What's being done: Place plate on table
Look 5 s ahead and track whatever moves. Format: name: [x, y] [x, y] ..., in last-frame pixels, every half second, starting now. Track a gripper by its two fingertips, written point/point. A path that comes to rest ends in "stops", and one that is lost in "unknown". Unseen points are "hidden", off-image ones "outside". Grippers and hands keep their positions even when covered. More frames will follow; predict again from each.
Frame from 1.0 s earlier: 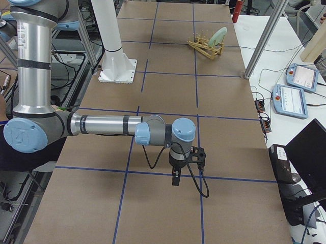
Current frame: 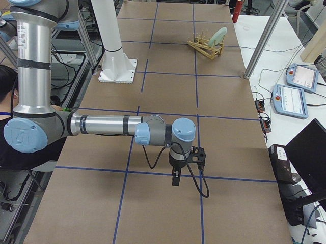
pale green plate: [218, 38] [218, 38] [218, 38] [218, 38] [218, 38] [218, 37] [219, 35] [221, 25] [215, 19] [207, 15] [196, 19]
right gripper: outside outside [211, 16]/[216, 14] [215, 21]/[222, 17] [218, 26]/[223, 23] [222, 31]/[224, 29] [223, 29]/[225, 28] [224, 17]/[226, 16] [217, 13]/[219, 12] [209, 10]/[211, 9] [197, 16]/[198, 16]

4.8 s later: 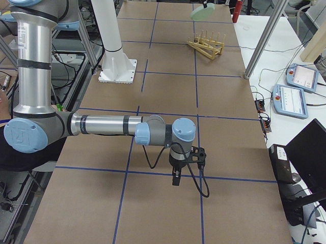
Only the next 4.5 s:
pale green plate: [202, 12] [187, 29] [172, 45] [168, 52] stops
right gripper: [205, 8]/[206, 7] [186, 28]/[187, 28] [167, 49]/[168, 48] [164, 56]/[165, 54] [178, 41]/[179, 39] [192, 25]/[193, 23] outside outside outside outside

